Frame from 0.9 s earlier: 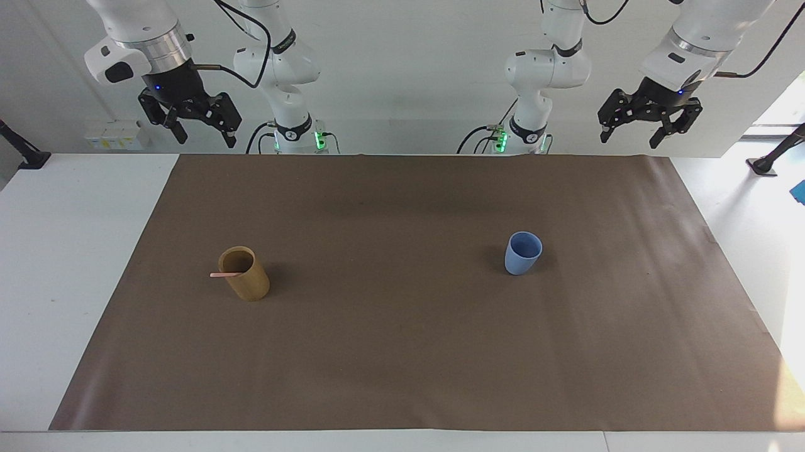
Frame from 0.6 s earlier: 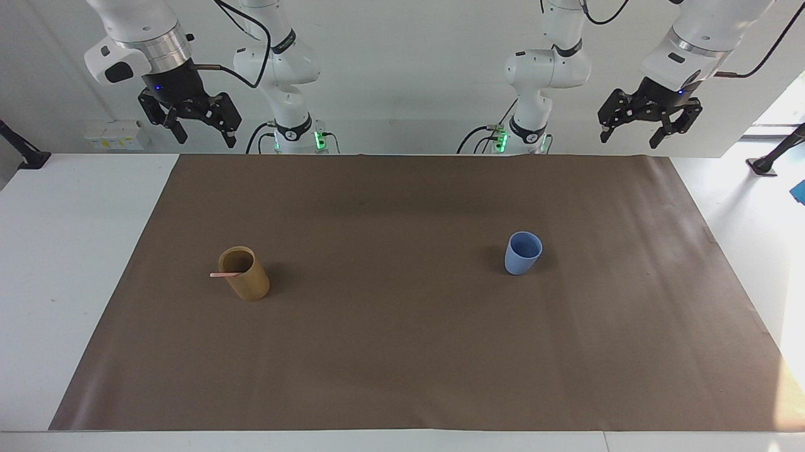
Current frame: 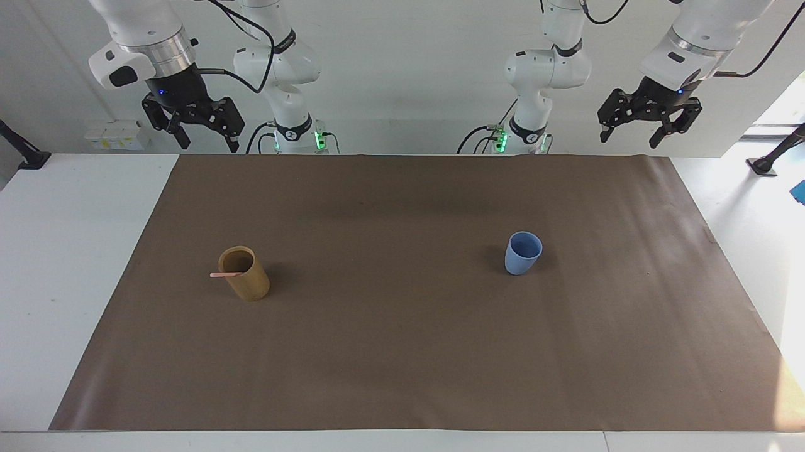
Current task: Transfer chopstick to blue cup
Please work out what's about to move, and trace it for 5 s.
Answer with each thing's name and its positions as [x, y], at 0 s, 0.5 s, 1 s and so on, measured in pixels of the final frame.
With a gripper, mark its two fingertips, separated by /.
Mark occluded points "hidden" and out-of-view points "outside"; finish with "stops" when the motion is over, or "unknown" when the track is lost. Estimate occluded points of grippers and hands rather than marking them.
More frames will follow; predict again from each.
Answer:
pink chopstick: [233, 274] [233, 274] [233, 274] [233, 274] [233, 274] [233, 274] [233, 274] [234, 267] [224, 238] [261, 229] [312, 212]
blue cup: [523, 252] [523, 252] [523, 252] [523, 252] [523, 252] [524, 256] [474, 238] [405, 236] [398, 242] stops
robot's left gripper: [606, 139]/[652, 144] [598, 147]/[643, 151] [558, 220]/[596, 217] [530, 247]/[562, 241] [528, 252]/[548, 249] [540, 254]/[541, 254] [489, 236]/[491, 236] [416, 235]/[417, 236] [412, 242]/[414, 242] [409, 246]/[417, 247] [439, 230]/[478, 232]
robot's right gripper: [188, 146]/[234, 149] [188, 146]/[234, 150] [185, 151]/[231, 155] [180, 162]/[226, 165] [181, 220]/[226, 224] [196, 274]/[238, 278] [202, 284]/[229, 285] [214, 276]/[218, 276] [198, 240]/[203, 240] [217, 208]/[222, 208] [297, 195]/[302, 194]

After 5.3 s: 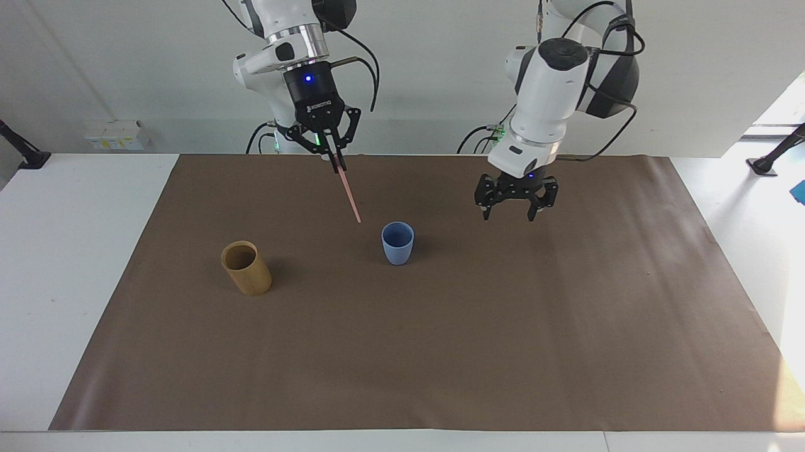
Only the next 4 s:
pink chopstick: [350, 195] [387, 203] [397, 222] [395, 234] [385, 228] [382, 221] stops
robot's left gripper: [487, 218]/[528, 219] [573, 199]/[616, 201] [602, 147]/[647, 152] [606, 141]/[650, 147] [608, 137]/[653, 143] [608, 134]/[653, 138] [606, 134]/[650, 139] [606, 134]/[651, 139] [614, 134]/[658, 138]
robot's right gripper: [339, 173]/[343, 171] [382, 178]/[386, 177] [396, 200]/[400, 199] [398, 216]/[406, 212] [381, 217]/[417, 203] [283, 213]/[329, 208] [202, 177]/[247, 181] [192, 170]/[236, 176] [185, 169]/[228, 175]

